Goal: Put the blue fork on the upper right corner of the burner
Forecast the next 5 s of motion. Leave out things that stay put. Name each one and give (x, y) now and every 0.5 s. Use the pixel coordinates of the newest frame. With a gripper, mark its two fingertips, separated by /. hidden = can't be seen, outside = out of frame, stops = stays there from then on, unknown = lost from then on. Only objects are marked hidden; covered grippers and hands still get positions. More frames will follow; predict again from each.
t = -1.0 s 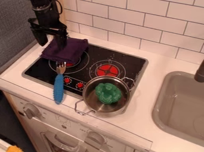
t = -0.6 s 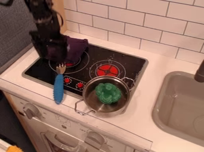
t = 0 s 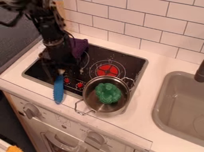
blue-handled fork: (59, 83) (59, 83) (59, 83) (59, 83) (58, 82) (55, 80) (53, 77) (74, 62) (106, 52) (116, 54) (118, 58)
black robot gripper: (52, 79)/(73, 83) (55, 81)/(75, 86) (53, 84)/(73, 91) (48, 86)/(69, 92) (46, 86)/(65, 90) (47, 82)/(61, 85) (48, 78)/(57, 79) (69, 62)/(79, 63) (101, 52)/(111, 54) (109, 51)/(121, 56) (107, 52)/(125, 57)

